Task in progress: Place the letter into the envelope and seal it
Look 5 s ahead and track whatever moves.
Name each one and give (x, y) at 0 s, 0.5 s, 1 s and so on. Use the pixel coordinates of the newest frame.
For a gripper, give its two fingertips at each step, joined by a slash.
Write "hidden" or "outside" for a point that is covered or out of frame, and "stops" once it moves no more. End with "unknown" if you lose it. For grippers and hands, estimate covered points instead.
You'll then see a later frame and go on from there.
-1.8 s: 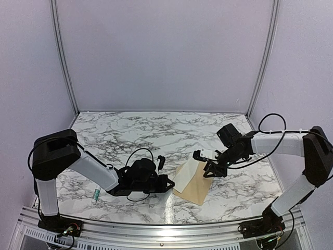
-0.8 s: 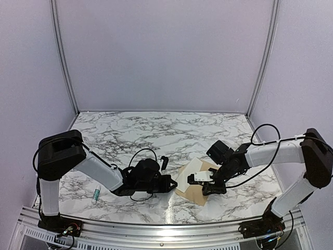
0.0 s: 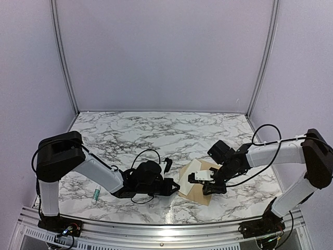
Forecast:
robot's left gripper: (179, 188)/(179, 188) (175, 185)/(179, 185) (191, 165)/(196, 165) (182, 178)/(189, 179) (183, 173)/(191, 174) (185, 175)/(189, 176) (184, 175)/(184, 175) (185, 172)/(185, 172) (187, 171)/(187, 171) (183, 177)/(183, 177) (181, 177)/(184, 176)
robot's right gripper: (205, 193)/(205, 189) (211, 170)/(213, 163) (214, 174)/(216, 168) (216, 183)/(217, 176) stops

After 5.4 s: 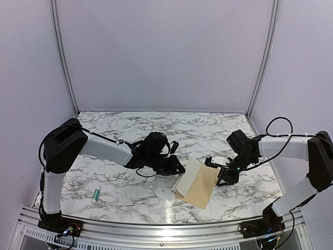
folded white letter: (188, 177) (188, 177) (186, 178) (182, 180) (182, 181) (182, 181) (182, 180) (182, 172) (182, 164) (180, 168) (182, 167)
robot's left gripper: (182, 172)/(184, 172) (177, 174)/(182, 174) (153, 144)/(166, 144) (162, 177)/(173, 176) (165, 187)/(172, 185) (167, 191)/(170, 190) (168, 192)/(168, 192) (173, 175)/(173, 175) (166, 173)/(166, 173) (164, 172)/(164, 172) (153, 153)/(159, 159)
robot's right gripper: (217, 185)/(219, 178) (212, 181)/(214, 174) (194, 178)/(194, 174) (187, 182)/(187, 179) (187, 182)/(187, 178) (187, 182)/(187, 178) (187, 182)/(188, 178) (202, 158)/(202, 148) (198, 158)/(194, 144) (190, 171)/(185, 160) (187, 170)/(187, 170)

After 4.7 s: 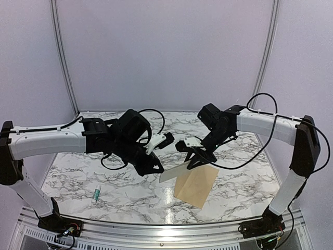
folded white letter: (180, 170) (184, 166) (187, 133) (189, 125) (190, 131) (191, 139) (192, 148) stops
robot's left gripper: (163, 171)/(163, 171) (136, 136)/(150, 145) (143, 126)/(162, 130) (163, 118)/(169, 121) (163, 116)/(165, 117) (167, 121)/(167, 121) (175, 132)/(175, 132) (171, 129)/(176, 134) (171, 130)/(173, 131) (174, 134)/(174, 134) (173, 133)/(174, 134)
robot's right gripper: (188, 168)/(186, 164) (190, 166)/(190, 166) (195, 127)/(195, 127) (195, 128)/(194, 128) (196, 130)/(195, 129) (199, 133)/(194, 128) (191, 150)/(186, 142) (188, 150)/(188, 150) stops

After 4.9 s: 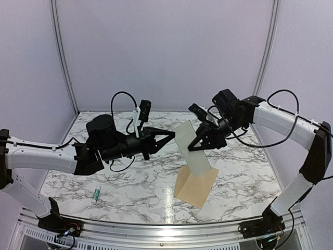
folded white letter: (192, 148) (190, 147) (184, 148) (165, 153) (159, 153) (164, 153) (176, 149) (185, 144) (184, 141) (196, 146) (203, 150)
brown envelope: (196, 184) (196, 184) (196, 184) (196, 184) (186, 199) (182, 206) stops
robot's left gripper: (174, 134)/(174, 134) (171, 133)/(171, 133) (167, 134)/(167, 134) (149, 138)/(149, 138) (143, 138)/(143, 138) (147, 138)/(147, 138) (163, 130)/(163, 130) (166, 126)/(166, 126) (160, 125)/(165, 127) (149, 162)/(157, 166) (163, 192)/(168, 194)
robot's right gripper: (189, 148)/(188, 147) (189, 149)/(189, 149) (205, 138)/(204, 135) (212, 163)/(214, 160) (204, 183)/(205, 180) (202, 160)/(202, 154) (199, 144)/(194, 134) (193, 146)/(190, 141) (191, 147)/(191, 147) (208, 151)/(208, 151) (210, 154)/(210, 154)

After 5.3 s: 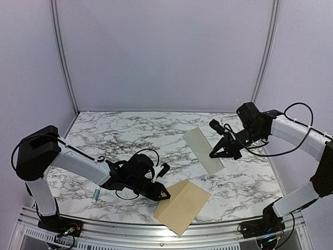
folded white letter: (203, 151) (206, 149) (199, 155) (187, 179) (180, 176) (186, 177) (187, 179) (186, 182) (185, 183) (185, 185) (185, 182)
brown envelope: (182, 206) (184, 204) (183, 189) (177, 189) (176, 191) (180, 190) (183, 191) (184, 191) (184, 190) (184, 192) (189, 196)
robot's left gripper: (166, 196)/(169, 197) (171, 193)/(171, 193) (177, 162)/(177, 162) (172, 174)/(172, 174) (171, 175)/(171, 175) (177, 175)/(177, 175) (179, 176)/(179, 176) (180, 176)/(180, 176) (182, 177)/(182, 177) (182, 179)/(182, 179) (184, 179)/(184, 179)
robot's right gripper: (211, 155)/(211, 155) (214, 154)/(214, 154) (213, 146)/(213, 146) (197, 171)/(197, 171) (187, 170)/(187, 170) (193, 172)/(193, 171) (194, 173)/(194, 173) (193, 175)/(193, 174) (191, 178)/(191, 178) (191, 180)/(191, 179) (191, 174)/(191, 174)

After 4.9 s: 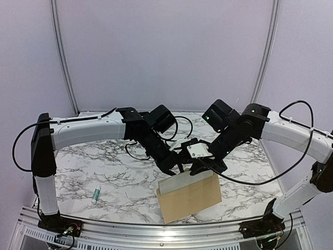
brown envelope: (189, 196) (188, 195) (187, 194) (185, 194) (182, 193) (182, 193) (184, 193) (187, 193) (187, 191) (186, 190) (185, 189)
robot's left gripper: (184, 179)/(184, 179) (184, 179)/(184, 179) (183, 179)/(183, 179) (182, 180)/(182, 180) (182, 180)/(182, 180) (181, 178)/(181, 178) (181, 178)/(181, 178) (182, 175)/(182, 175) (184, 174)/(184, 174) stops
robot's right gripper: (191, 174)/(191, 174) (192, 178)/(192, 178) (193, 179)/(193, 179) (194, 178)/(194, 178) (193, 180)/(193, 180) (193, 182)/(191, 177) (190, 182)/(188, 177) (188, 180)/(186, 175) (186, 178)/(186, 178) (187, 176)/(187, 175) (189, 176)/(189, 176)

